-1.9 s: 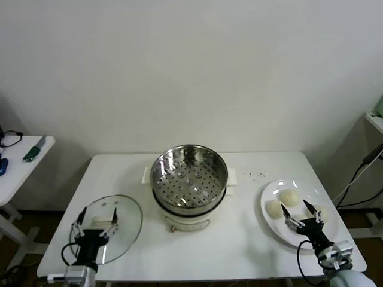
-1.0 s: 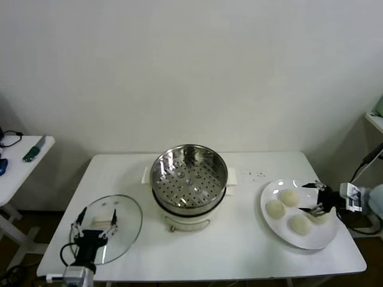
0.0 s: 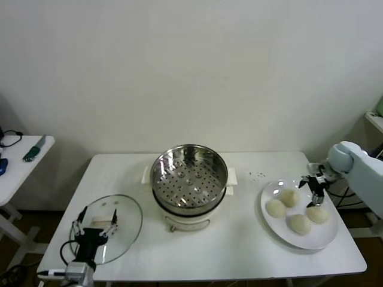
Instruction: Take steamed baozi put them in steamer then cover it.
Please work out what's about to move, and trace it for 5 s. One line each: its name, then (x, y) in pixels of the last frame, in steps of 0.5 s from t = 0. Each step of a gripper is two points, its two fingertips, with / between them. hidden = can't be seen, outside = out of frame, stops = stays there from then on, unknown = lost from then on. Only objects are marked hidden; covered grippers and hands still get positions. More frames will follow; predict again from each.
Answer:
white baozi: (290, 197) (290, 197) (289, 197) (286, 188) (266, 157) (227, 146) (215, 153) (203, 160) (193, 166) stops
robot's left gripper: (87, 206)/(115, 209) (87, 207)/(115, 209) (86, 207)/(114, 209) (87, 207)/(115, 210) (91, 208)/(119, 211) (90, 207)/(118, 209) (89, 207)/(117, 210) (89, 210)/(117, 212) (87, 215)/(115, 217) (88, 215)/(116, 216) (90, 211)/(118, 212)
robot's right gripper: (295, 186)/(303, 206) (287, 188)/(296, 206) (287, 190)/(294, 206) (283, 175)/(291, 190) (246, 144)/(260, 155) (203, 145)/(221, 148) (187, 158)/(205, 157) (185, 167)/(204, 164) (185, 163)/(205, 159) (201, 147)/(223, 153) (250, 155)/(264, 173)

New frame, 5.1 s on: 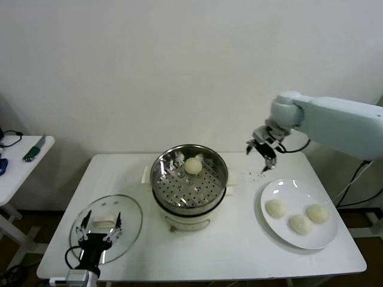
white baozi: (276, 209) (276, 209) (276, 209) (276, 209) (275, 208) (271, 188) (245, 178) (214, 171) (183, 165) (173, 176) (174, 182)
robot's left gripper: (91, 210)/(119, 212) (89, 210)/(118, 211) (91, 209)/(119, 210) (92, 209)/(121, 211) (92, 209)/(121, 211) (94, 210)/(122, 211) (99, 206)/(127, 208) (100, 205)/(129, 207) stops
robot's right gripper: (259, 160)/(272, 179) (279, 188)/(287, 208) (279, 199)/(285, 219) (277, 199)/(282, 218) (277, 200)/(282, 216) (272, 177)/(276, 193) (248, 137)/(251, 152) (206, 133)/(208, 149) (180, 155)/(183, 171) (175, 172)/(178, 187) (177, 169)/(182, 188)

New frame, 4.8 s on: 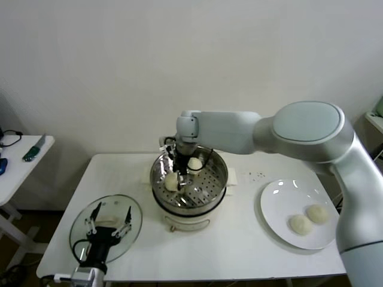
white baozi: (300, 224) (300, 224) (300, 224) (300, 224) (300, 224) (300, 224) (300, 224) (299, 215) (269, 170) (229, 168) (202, 178)
robot's right gripper: (176, 171)/(181, 189) (188, 159)/(194, 178) (234, 157)/(242, 177) (273, 188)/(282, 208) (291, 208)/(301, 230) (294, 213)/(304, 234) (297, 215)/(307, 234) (292, 204)/(302, 221) (259, 160)/(275, 172) (212, 152)/(231, 157) (189, 183)/(209, 183)

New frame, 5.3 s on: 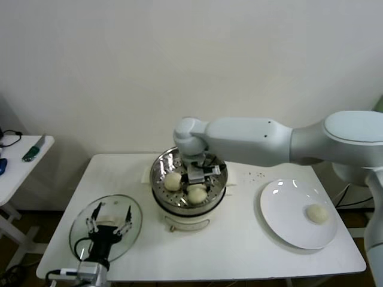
white baozi: (318, 214) (318, 214) (318, 214) (318, 214) (318, 214) (318, 214) (317, 214) (316, 212) (297, 185) (255, 157) (219, 156)
robot's left gripper: (101, 202)/(129, 205) (102, 202)/(130, 205) (104, 202)/(132, 205) (105, 199)/(133, 202) (103, 199)/(131, 202) (104, 201)/(132, 204) (105, 202)/(133, 205) (105, 203)/(133, 206) (110, 201)/(138, 205) (119, 199)/(147, 205) (119, 200)/(146, 206)
robot's right gripper: (188, 196)/(209, 194) (186, 195)/(210, 192) (198, 162)/(221, 168) (248, 145)/(261, 164) (300, 175)/(308, 196) (316, 198)/(326, 219) (314, 204)/(323, 224) (314, 206)/(321, 223) (297, 177)/(301, 193) (251, 144)/(254, 160) (213, 148)/(216, 164)

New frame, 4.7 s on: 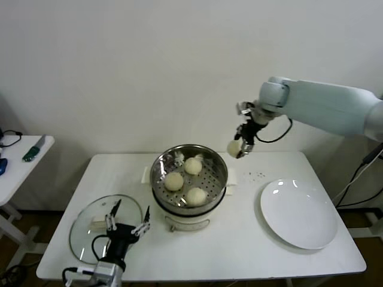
white baozi: (236, 149) (208, 161) (209, 174) (209, 179) stops
robot's left gripper: (121, 199)/(148, 205) (118, 199)/(145, 205) (116, 197)/(143, 203) (115, 197)/(142, 203) (114, 196)/(141, 202) (110, 194)/(137, 200) (106, 197)/(133, 203) (97, 201)/(121, 212) (98, 208)/(111, 223) (100, 208)/(107, 223) (99, 202)/(104, 216)
robot's right gripper: (233, 143)/(236, 158) (208, 156)/(212, 171) (209, 169)/(213, 185) (210, 167)/(215, 186) (212, 154)/(216, 173) (211, 131)/(207, 152) (237, 124)/(224, 141) (265, 137)/(247, 149) (292, 163)/(272, 170) (301, 178)/(280, 185) (304, 186)/(283, 192)

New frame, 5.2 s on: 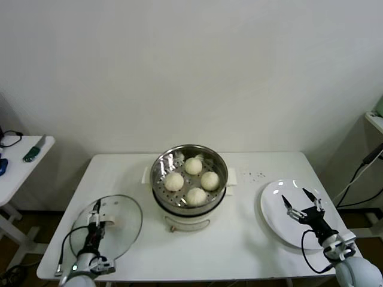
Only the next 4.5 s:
glass lid with white handle: (106, 229) (105, 228) (102, 225) (82, 210) (84, 188) (123, 178) (161, 172) (186, 173) (191, 174) (189, 176)
robot's left gripper: (101, 200)/(106, 214) (105, 202)/(107, 210) (104, 203)/(105, 204) (80, 186)/(81, 188) (79, 161)/(80, 162) (122, 153)/(123, 154) (163, 147)/(163, 148) (186, 147)/(186, 149) (192, 149)/(192, 151) (191, 152)/(191, 153)
robot's right gripper: (304, 188)/(283, 194) (302, 190)/(281, 197) (302, 190)/(281, 197) (304, 185)/(283, 193) (300, 180)/(280, 188) (298, 180)/(278, 189) (301, 185)/(281, 193) stops

